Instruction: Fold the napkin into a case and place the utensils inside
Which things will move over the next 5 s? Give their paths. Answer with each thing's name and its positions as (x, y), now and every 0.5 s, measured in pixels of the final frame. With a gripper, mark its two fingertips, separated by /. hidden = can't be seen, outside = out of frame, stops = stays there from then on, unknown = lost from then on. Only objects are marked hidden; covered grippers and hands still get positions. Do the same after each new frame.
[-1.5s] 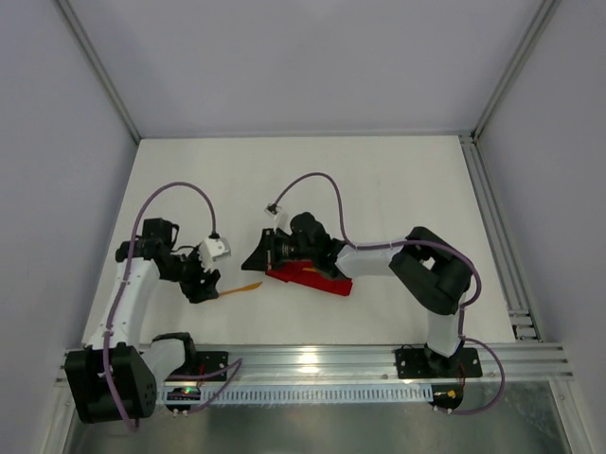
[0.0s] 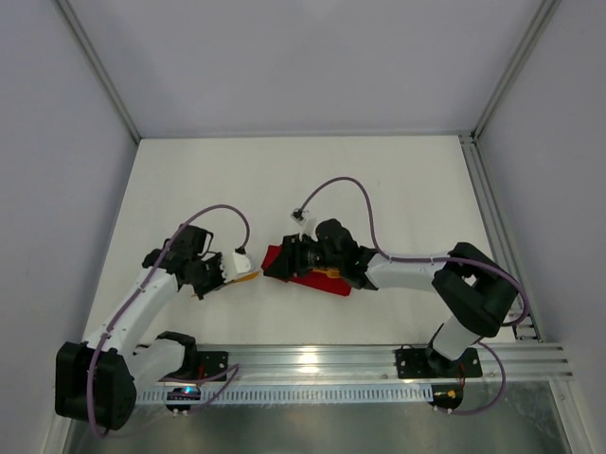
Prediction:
orange plastic knife: (228, 283) (230, 284) (230, 285) (230, 285) (241, 282) (274, 275) (323, 271) (329, 281) (326, 280) (321, 281) (317, 281)
robot's left gripper: (219, 288)/(219, 288) (223, 288)/(223, 288) (223, 289)/(223, 289) (223, 289)/(223, 289) (222, 278)/(226, 295) (223, 251)/(232, 263) (259, 254)/(264, 259) (267, 259)/(272, 264) (268, 264)/(271, 267) (269, 264)/(272, 268) (267, 257)/(270, 260)
robot's right gripper: (265, 272)/(275, 269) (252, 273)/(262, 271) (248, 280)/(251, 279) (248, 280)/(249, 279) (250, 279)/(250, 279) (299, 275)/(299, 275) (349, 277)/(349, 277) (350, 289)/(350, 289) (346, 286)/(346, 286) (340, 289)/(340, 289) (338, 285)/(338, 285)

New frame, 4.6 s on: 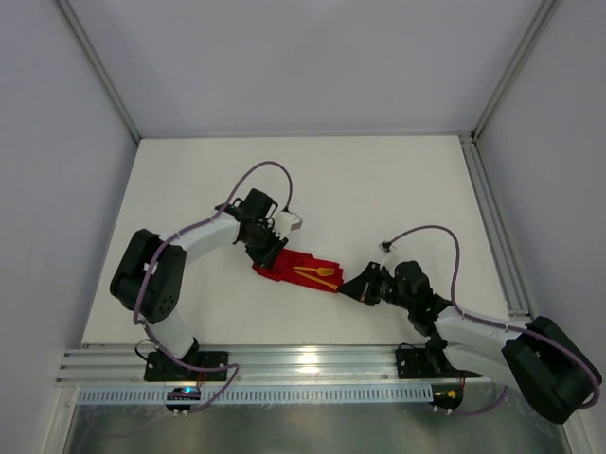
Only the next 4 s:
orange plastic knife: (320, 281) (317, 281) (313, 282) (305, 281) stops
robot's left gripper: (269, 264)/(272, 268) (265, 250)/(268, 254) (256, 257)/(260, 260) (260, 263)/(260, 263) (261, 263)/(261, 263) (260, 263)/(260, 263) (257, 257)/(260, 260) (195, 209)/(214, 220) (138, 246)/(165, 248)
robot's right gripper: (338, 288)/(338, 288) (338, 286)/(338, 286) (332, 290)/(332, 290) (323, 288)/(323, 288) (305, 281)/(305, 281) (305, 280)/(320, 280) (320, 250)/(343, 248) (389, 227)/(419, 235) (401, 226)/(431, 235)

